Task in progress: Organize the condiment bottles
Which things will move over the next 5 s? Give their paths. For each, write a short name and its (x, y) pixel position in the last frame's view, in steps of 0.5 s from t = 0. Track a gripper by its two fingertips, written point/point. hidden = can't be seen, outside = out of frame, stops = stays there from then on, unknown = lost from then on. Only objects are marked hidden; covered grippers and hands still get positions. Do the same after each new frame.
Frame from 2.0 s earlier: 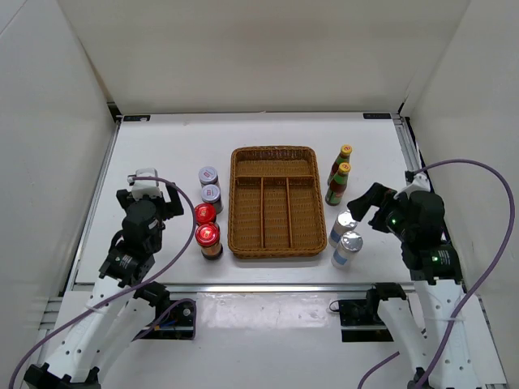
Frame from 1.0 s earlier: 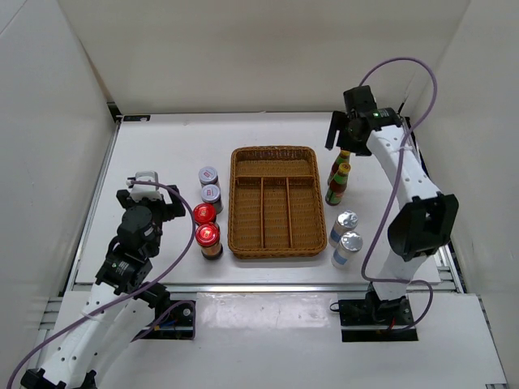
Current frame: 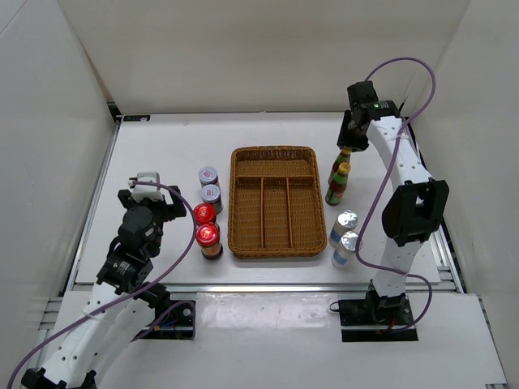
yellow-capped sauce bottle: (340, 165) (343, 154) (319, 140) (300, 151) (292, 156) stops
yellow-capped sauce bottle: (338, 184) (338, 184) (338, 184) (338, 184) (338, 184) (338, 184) (339, 185) (340, 161) (310, 119) (263, 148) (262, 149)
robot's right gripper: (343, 147)/(353, 149) (347, 133)/(357, 135) (319, 115)/(331, 115) (295, 135)/(305, 134) (285, 137)/(311, 136) (338, 138)/(367, 142) (337, 173)/(353, 175) (344, 165)/(355, 167) (313, 101)/(325, 101) (257, 142)/(266, 138) (261, 144)/(270, 141)

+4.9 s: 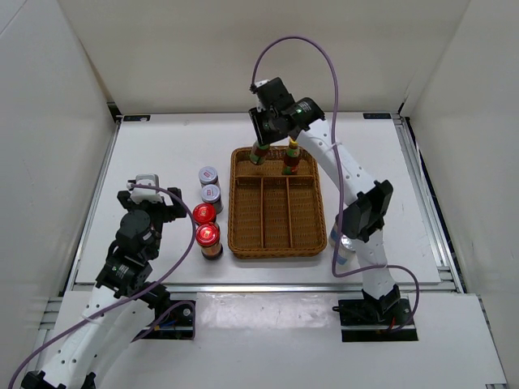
yellow-capped sauce bottle: (261, 147) (264, 157) stops
silver-lidded shaker with blue label: (343, 229) (343, 229) (343, 229) (343, 229) (343, 228) (331, 205) (313, 187) (305, 194) stops
silver-lidded shaker with blue label: (346, 249) (346, 249) (346, 249) (346, 249) (346, 249) (346, 249) (346, 249) (346, 249) (346, 249) (346, 249) (344, 237)
robot's right gripper: (260, 141)/(270, 137) (261, 151)/(272, 147) (266, 129)/(296, 122) (334, 187)/(366, 190) (334, 220)/(353, 224) (332, 192)/(353, 195) (299, 186)/(318, 187) (293, 185)/(320, 187) (327, 188)/(359, 196) (338, 239)/(368, 253) (339, 242)/(359, 251)

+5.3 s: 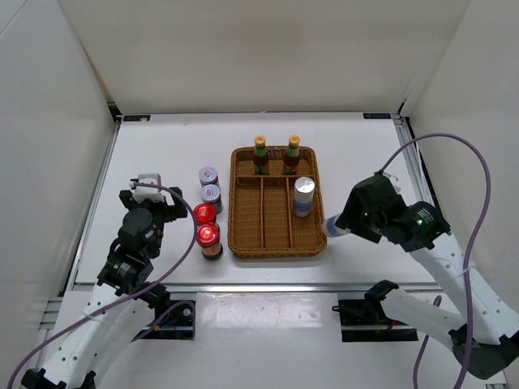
silver-lidded shaker with blue label: (341, 224) (319, 221) (307, 223) stops
red-lidded jar: (207, 220) (207, 220) (207, 220) (207, 220) (207, 220) (207, 220) (207, 216) (214, 199) (235, 185) (268, 188) (276, 189)
robot's left gripper: (148, 191)/(179, 190) (148, 191)/(179, 190) (152, 192)/(183, 191) (168, 191)/(197, 195) (187, 195)/(214, 198) (191, 213)/(218, 214) (196, 209)/(217, 209) (191, 187)/(213, 187) (224, 172)/(246, 172) (263, 169)/(283, 172) (267, 177)/(288, 180)
robot's right gripper: (337, 222)/(356, 230) (308, 217)/(327, 221) (296, 219)/(326, 224) (302, 221)/(333, 225) (300, 222)/(332, 226) (301, 222)/(332, 226) (301, 221)/(332, 226) (302, 220)/(333, 225) (304, 220)/(336, 226) (315, 219)/(344, 229) (318, 219)/(347, 230)

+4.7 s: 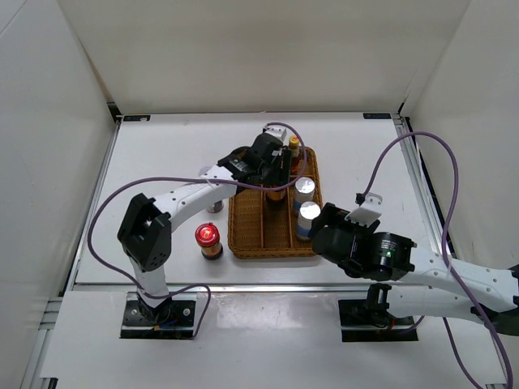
red-lidded jar: (209, 241) (209, 241) (209, 241) (208, 242) (207, 241) (207, 241) (207, 241) (208, 235) (242, 219) (270, 209) (277, 216)
robot's left gripper: (267, 175)/(287, 178) (263, 171)/(289, 175) (204, 202)/(231, 205) (196, 232)/(223, 229) (191, 230)/(219, 223) (184, 235)/(213, 228) (188, 235)/(215, 230) (192, 233)/(214, 229) (229, 192)/(254, 192) (259, 192)/(282, 196) (269, 204)/(291, 209)
robot's right gripper: (315, 219)/(345, 229) (320, 219)/(349, 230) (330, 221)/(356, 238) (331, 220)/(356, 239) (333, 219)/(357, 239) (334, 220)/(358, 240) (336, 221)/(359, 240) stops

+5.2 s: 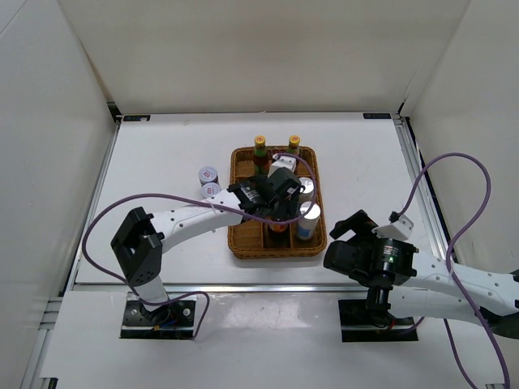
small white-lidded jar: (209, 180) (209, 180) (209, 180) (209, 180) (209, 180) (209, 178) (213, 167) (240, 184) (247, 189) stops
robot's left gripper: (269, 204)/(292, 210) (243, 174)/(274, 177) (167, 154)/(196, 148) (185, 175)/(211, 172) (195, 176)/(219, 174) (200, 178)/(219, 177) (204, 160)/(225, 160) (233, 176)/(252, 177) (232, 180)/(257, 181) (197, 192)/(225, 190) (197, 202)/(223, 199)

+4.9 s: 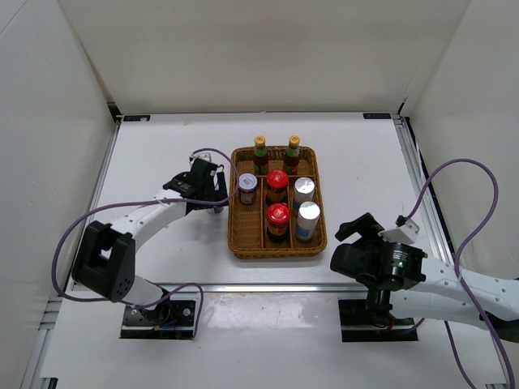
small white-lidded jar: (213, 199) (216, 199) (211, 199) (240, 213) (247, 215) stops
robot's left gripper: (196, 204)/(222, 201) (206, 193)/(224, 191) (195, 195)/(215, 192) (231, 203)/(251, 204) (235, 205)/(260, 208) (189, 189)/(220, 191) (158, 204)/(190, 204) (160, 201)/(192, 202) stops
robot's right gripper: (343, 224)/(365, 244) (344, 225)/(366, 245) (344, 225)/(366, 245) (344, 225)/(366, 245) (345, 225)/(367, 245) (342, 226)/(366, 244) (326, 222)/(356, 231) (386, 191)/(411, 204) (377, 196)/(416, 196) (376, 208)/(415, 201) (347, 206)/(385, 202)

